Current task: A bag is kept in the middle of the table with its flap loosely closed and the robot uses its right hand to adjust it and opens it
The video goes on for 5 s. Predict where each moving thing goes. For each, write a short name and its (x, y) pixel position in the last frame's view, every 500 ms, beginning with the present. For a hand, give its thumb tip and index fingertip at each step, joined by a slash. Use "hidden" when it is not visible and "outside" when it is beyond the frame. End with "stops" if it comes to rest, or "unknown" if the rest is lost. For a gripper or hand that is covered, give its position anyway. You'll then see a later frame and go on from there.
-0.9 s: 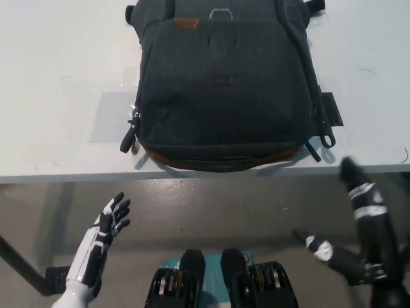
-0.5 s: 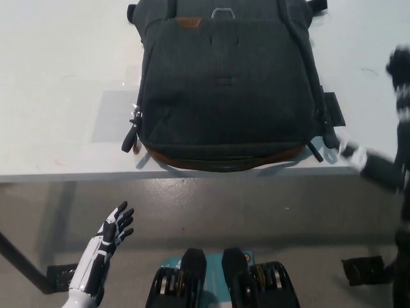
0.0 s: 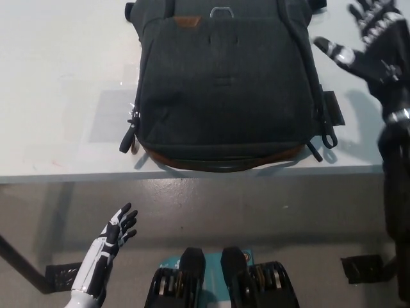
dark grey backpack with flap: (226, 85) (226, 85) (225, 86) (224, 86) (226, 87) (228, 93) (226, 114) (226, 126) stops
left robot hand: (113, 224)/(129, 204) (114, 225)/(131, 205) (115, 223)/(132, 203) (116, 218)/(133, 197) (118, 208)/(135, 187) (119, 204)/(137, 183) (121, 197)/(138, 176) (122, 190)/(139, 170) (122, 190)/(140, 170) (122, 189)/(140, 169) (117, 195)/(135, 174)
right robot hand: (315, 40)/(350, 6) (291, 36)/(297, 5) (274, 69)/(268, 35) (264, 84)/(274, 51) (264, 114)/(284, 79) (268, 157)/(291, 118) (261, 232)/(272, 178) (264, 284)/(269, 213) (284, 277)/(308, 209) (292, 262)/(332, 203) (285, 265)/(323, 210)

